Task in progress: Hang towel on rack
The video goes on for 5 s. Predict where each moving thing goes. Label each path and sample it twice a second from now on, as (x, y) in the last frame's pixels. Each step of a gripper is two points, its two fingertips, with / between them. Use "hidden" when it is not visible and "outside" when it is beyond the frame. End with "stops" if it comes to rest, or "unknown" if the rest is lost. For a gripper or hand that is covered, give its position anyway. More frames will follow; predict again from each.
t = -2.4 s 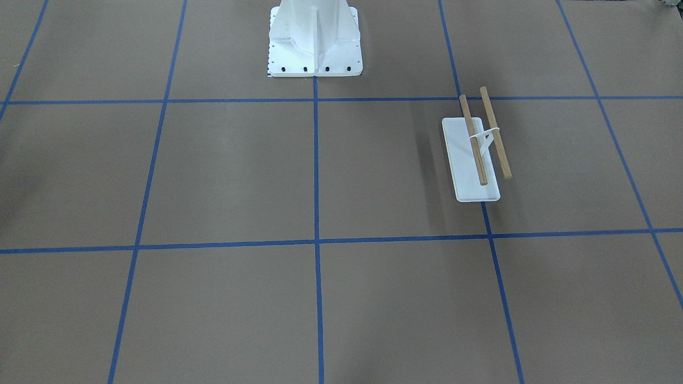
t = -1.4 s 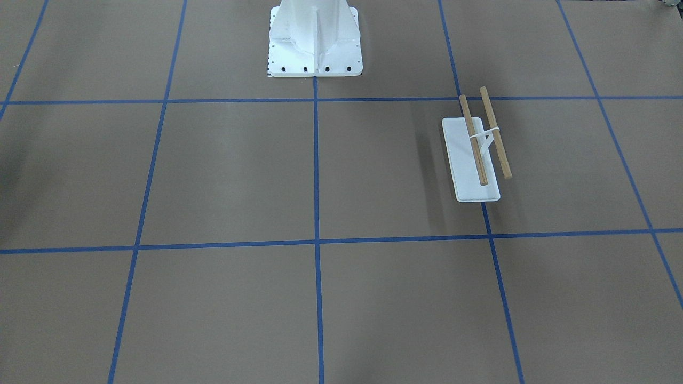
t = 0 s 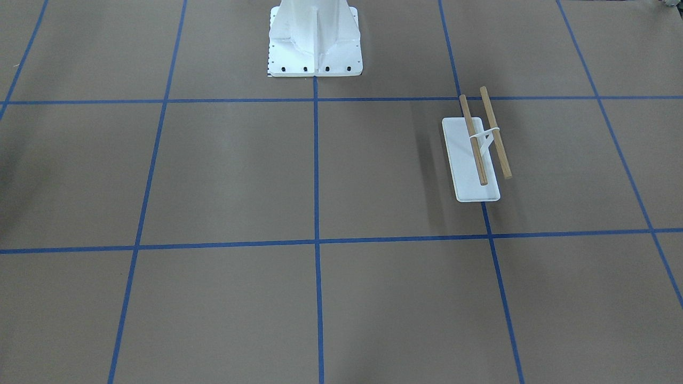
blue towel: hidden hidden hidden (34, 226) (113, 196) (217, 166) (270, 163) (297, 151) (308, 142) (314, 140) (315, 142)
robot's left gripper: outside outside outside outside (674, 159)/(638, 144) (576, 163)/(554, 159) (455, 166)/(432, 167) (408, 158)/(385, 161) (373, 144)/(352, 150) (362, 136)/(341, 143) (355, 130)/(334, 138)
robot's right gripper: outside outside outside outside (88, 167)/(87, 167) (199, 136)/(198, 136) (258, 125)/(257, 125) (295, 109)/(295, 109) (304, 104)/(304, 104) stops

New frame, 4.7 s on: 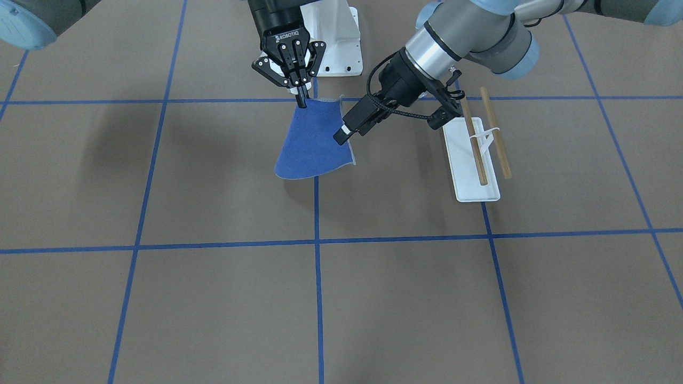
blue towel: (315, 141) (315, 142) (315, 144) (315, 142) (315, 139) (315, 136) (328, 158) (345, 181) (380, 175) (415, 170) (451, 167)
robot's left gripper: (359, 133)/(337, 140) (350, 127)/(329, 135) (338, 134)/(325, 139) (337, 140)/(331, 142) (339, 142)/(331, 145) (338, 144)/(332, 146) (336, 146)/(336, 146) (336, 144)/(336, 144) (347, 140)/(347, 140) (394, 136)/(394, 136) (465, 135)/(465, 135)
robot's right gripper: (306, 105)/(305, 105) (306, 106)/(305, 107) (305, 106)/(304, 106) (302, 106)/(301, 107) (303, 101)/(302, 102) (302, 97)/(301, 97) (301, 98)/(300, 98) (303, 99)/(267, 112) (232, 150)/(179, 162) (115, 227)/(54, 241) outside

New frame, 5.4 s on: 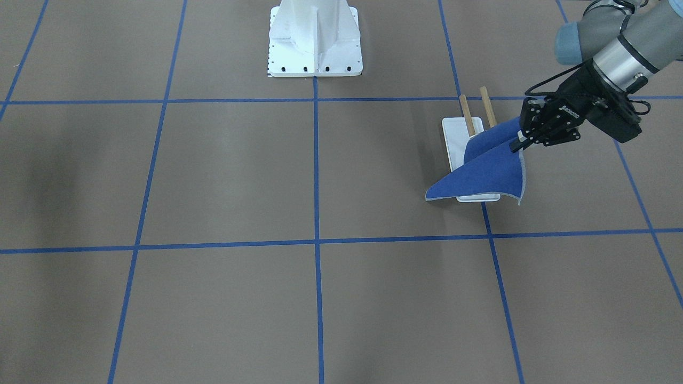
robot's left gripper: (511, 150)/(511, 150) (540, 156)/(540, 156) (557, 155)/(543, 147) (616, 167)/(580, 150) outside outside outside outside outside outside outside

